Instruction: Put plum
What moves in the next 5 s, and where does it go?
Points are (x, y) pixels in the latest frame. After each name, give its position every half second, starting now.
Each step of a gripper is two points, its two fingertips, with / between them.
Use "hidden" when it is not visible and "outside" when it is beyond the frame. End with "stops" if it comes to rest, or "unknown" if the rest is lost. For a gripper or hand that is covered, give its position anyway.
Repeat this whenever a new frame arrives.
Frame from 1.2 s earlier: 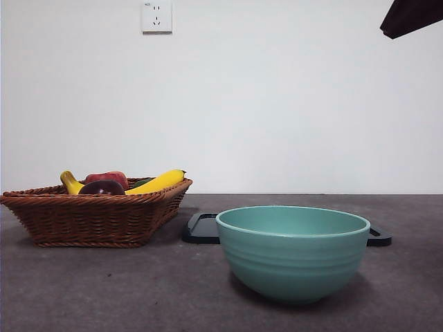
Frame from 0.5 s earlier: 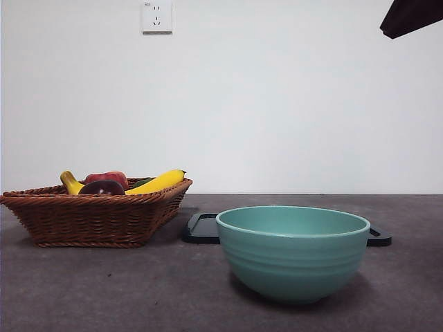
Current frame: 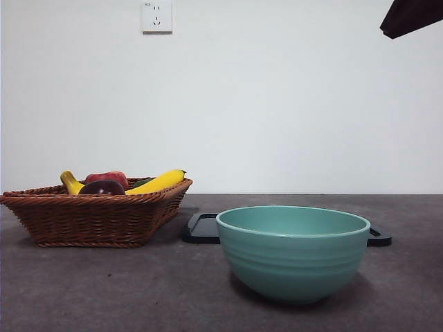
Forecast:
robot gripper: (381, 29)/(391, 38) (411, 15)/(421, 24) outside outside outside outside outside outside outside outside outside

